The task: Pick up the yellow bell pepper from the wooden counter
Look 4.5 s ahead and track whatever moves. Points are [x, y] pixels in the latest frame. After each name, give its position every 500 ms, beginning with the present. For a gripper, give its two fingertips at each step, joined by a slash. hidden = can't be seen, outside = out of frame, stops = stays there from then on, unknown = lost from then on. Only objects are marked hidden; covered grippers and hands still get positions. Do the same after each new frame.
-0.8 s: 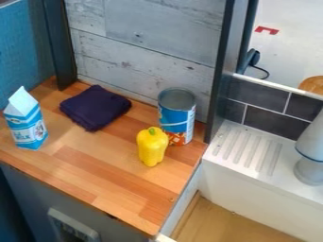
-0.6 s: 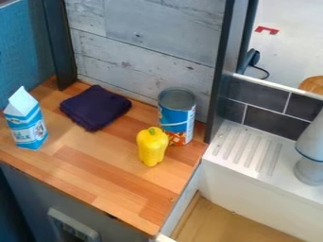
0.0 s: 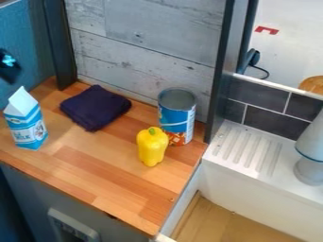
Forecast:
yellow bell pepper: [152, 147] [152, 147] [152, 147] [152, 147] [152, 147] [152, 147] [151, 137] [124, 115] [73, 117] [41, 126]
black robot gripper: [12, 83]/[19, 71] [84, 94]/[93, 87] [129, 115]/[140, 109] [150, 134]/[161, 127] [151, 138]/[163, 132] [150, 140]/[161, 133] [145, 126]/[156, 119] [115, 103]/[125, 96] [63, 106]/[77, 97] [33, 115]/[48, 106]

